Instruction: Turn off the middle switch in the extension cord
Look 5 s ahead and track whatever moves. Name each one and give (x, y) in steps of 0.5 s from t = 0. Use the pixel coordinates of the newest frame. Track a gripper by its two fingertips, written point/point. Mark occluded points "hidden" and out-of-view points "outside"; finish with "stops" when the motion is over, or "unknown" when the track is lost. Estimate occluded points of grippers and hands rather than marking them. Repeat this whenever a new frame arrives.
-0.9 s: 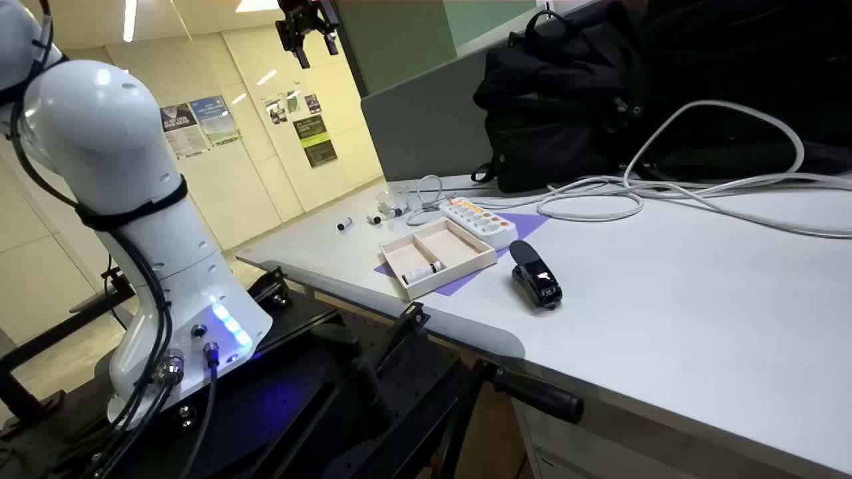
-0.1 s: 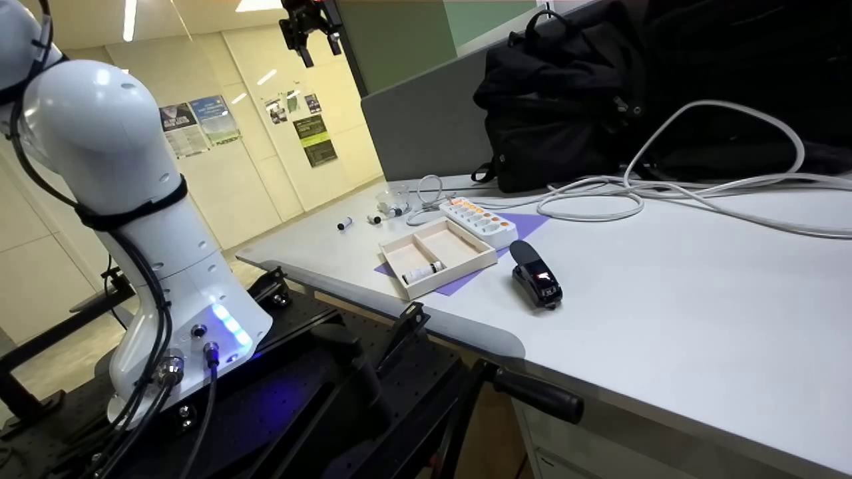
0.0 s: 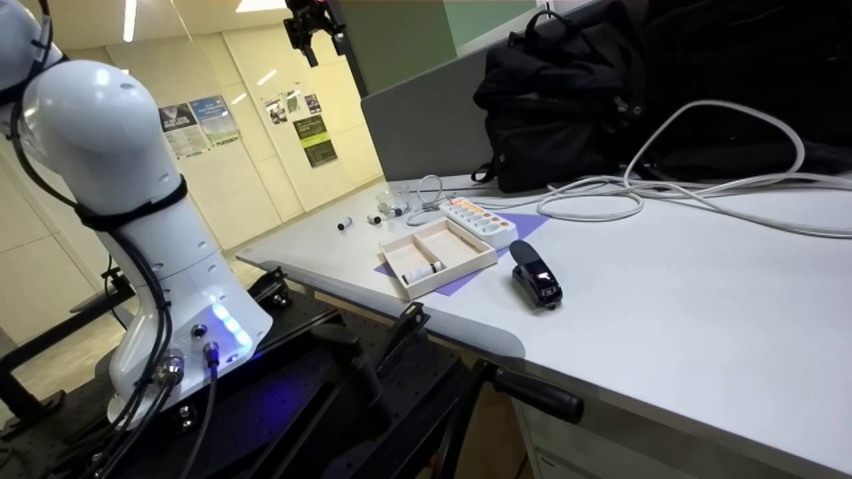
robot gripper: (314, 67)/(341, 55) (383, 76)/(413, 75) (414, 96)/(443, 104) (436, 126)/(455, 132) (458, 157)/(467, 159) (473, 181)/(478, 181) (483, 201)/(489, 200) (484, 205)/(489, 204) (483, 208)/(489, 207) stops

